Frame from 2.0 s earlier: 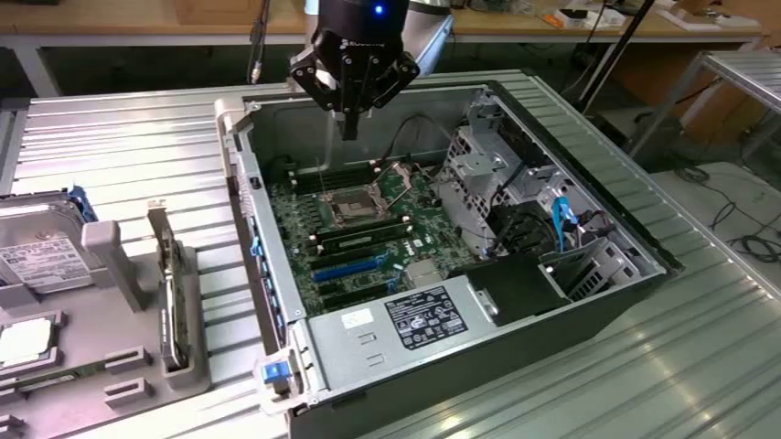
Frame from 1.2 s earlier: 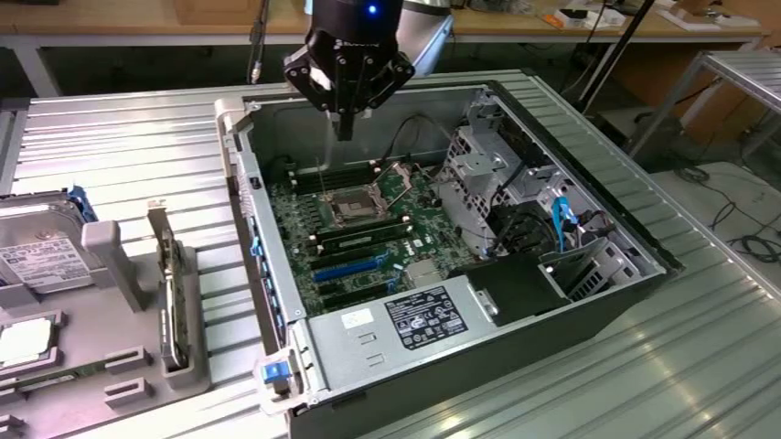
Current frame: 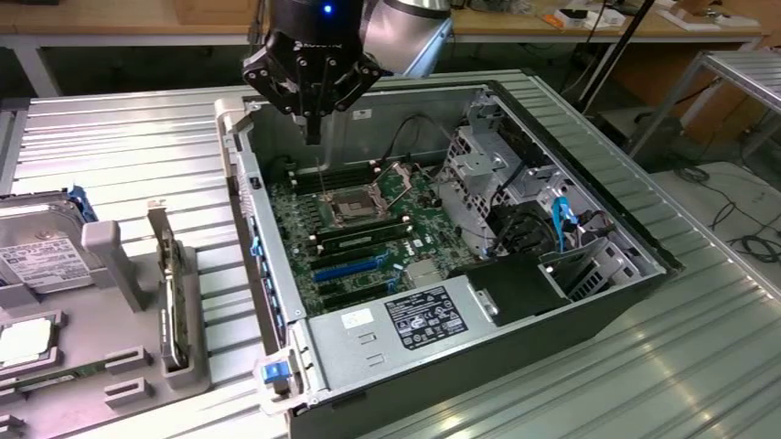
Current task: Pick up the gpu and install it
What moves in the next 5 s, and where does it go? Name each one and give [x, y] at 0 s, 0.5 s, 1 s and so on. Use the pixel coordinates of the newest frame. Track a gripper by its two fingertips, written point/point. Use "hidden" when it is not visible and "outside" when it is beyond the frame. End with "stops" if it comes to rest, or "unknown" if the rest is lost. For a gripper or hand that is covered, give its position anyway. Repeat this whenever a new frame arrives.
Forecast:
gripper: [315, 137]/[314, 137] [289, 141]/[289, 141] [271, 143]/[271, 143] [250, 146]/[249, 146] [224, 149]/[224, 149] [200, 153]/[200, 153] [162, 158]/[161, 158] [155, 159]/[154, 159] [156, 159]/[154, 159] [172, 164]/[141, 167] [180, 208]/[148, 213]

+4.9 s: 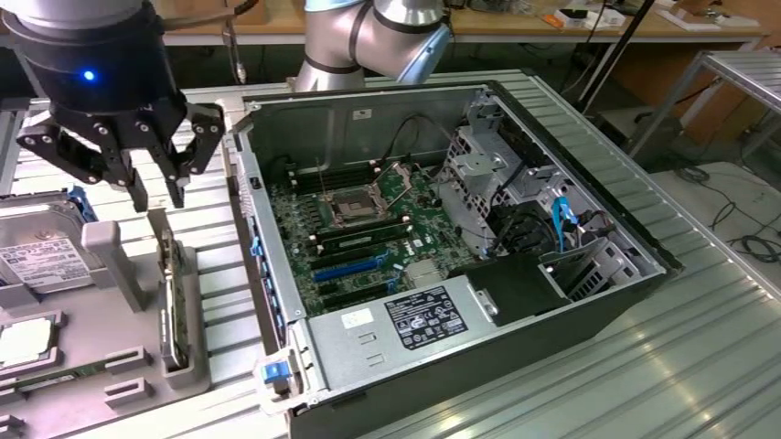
gripper: [178, 198]/[146, 202] [180, 230]/[147, 234] [173, 245]/[141, 250] [170, 260]/[138, 265] [169, 272]/[138, 278] [168, 279]/[138, 284] [170, 282]/[140, 287] [173, 290]/[144, 295] [182, 296]/[154, 301] [185, 306]/[158, 312] [186, 310]/[159, 316]

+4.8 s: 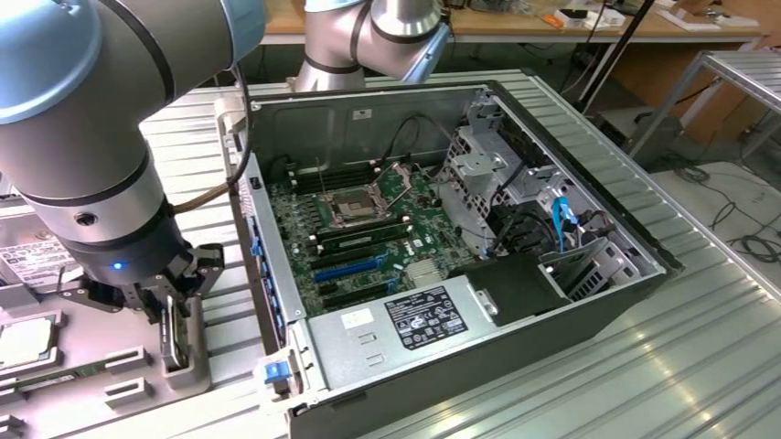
graphics card: [172, 298] [172, 298] [172, 298] [172, 298] [168, 292] [163, 282] [157, 272] [153, 265] [149, 257] [142, 243] [135, 228]
gripper: [186, 310]/[159, 316] [182, 311]/[163, 315] [181, 311]/[164, 315] [181, 311]/[164, 315] [180, 309]/[162, 313] [173, 293]/[154, 297] [166, 278]/[146, 282] [161, 267]/[139, 270] [157, 259]/[135, 262] [150, 243]/[126, 246] [142, 226]/[118, 230]

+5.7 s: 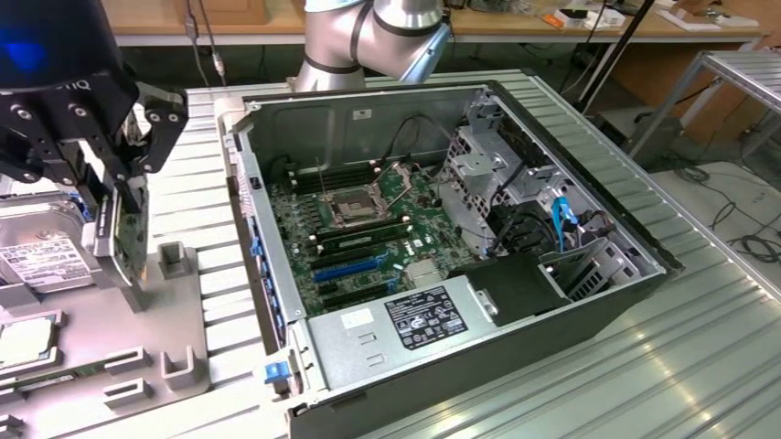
graphics card: [126, 207] [123, 202] [120, 196] [120, 195] [120, 195] [121, 194] [123, 194] [127, 193] [132, 192] [135, 191] [140, 190]
gripper: [132, 204]/[106, 206] [129, 199]/[103, 201] [125, 190]/[97, 192] [125, 189]/[97, 192] [125, 189]/[97, 191] [126, 188]/[98, 191] [130, 187]/[103, 190] [134, 186]/[107, 189] [138, 185]/[111, 188] [143, 184]/[117, 187] [149, 183]/[122, 185]

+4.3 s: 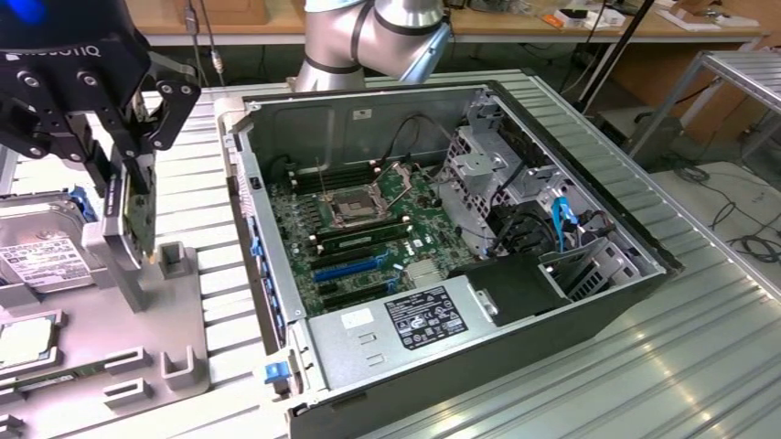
graphics card: [134, 191] [138, 190] [144, 189] [148, 188] [154, 187] [163, 186] [172, 184] [178, 182] [185, 180] [191, 179] [195, 178]
gripper: [141, 184]/[115, 187] [146, 183]/[120, 186] [152, 182]/[126, 185] [157, 181]/[130, 184] [162, 180]/[136, 183] [172, 179]/[146, 181] [182, 177]/[157, 179] [190, 175]/[165, 178] [198, 174]/[173, 176] [204, 173]/[179, 175] [208, 172]/[184, 174]

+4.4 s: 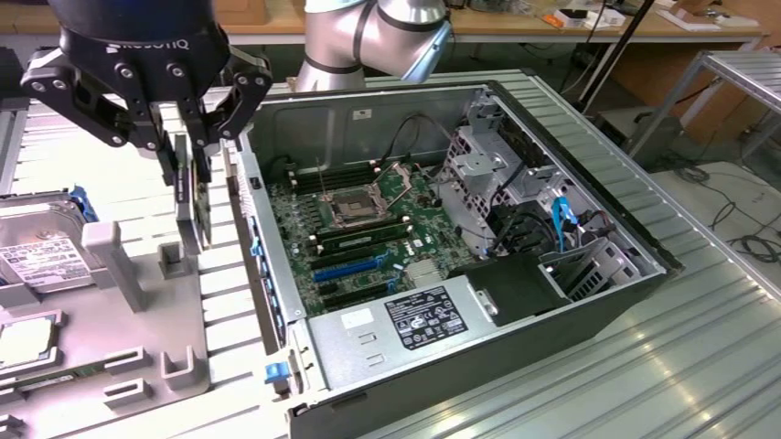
graphics card: [190, 179] [195, 178] [199, 177] [203, 177] [207, 176] [212, 175] [215, 174] [217, 173] [221, 172] [225, 171] [232, 170]
gripper: [203, 173]/[178, 175] [207, 172]/[183, 174] [212, 171]/[187, 174] [217, 170]/[193, 173] [220, 170]/[196, 172] [224, 169]/[200, 171] [227, 168]/[203, 170] [229, 167]/[206, 170] [232, 167]/[209, 169] [235, 166]/[212, 168] [243, 165]/[220, 167]

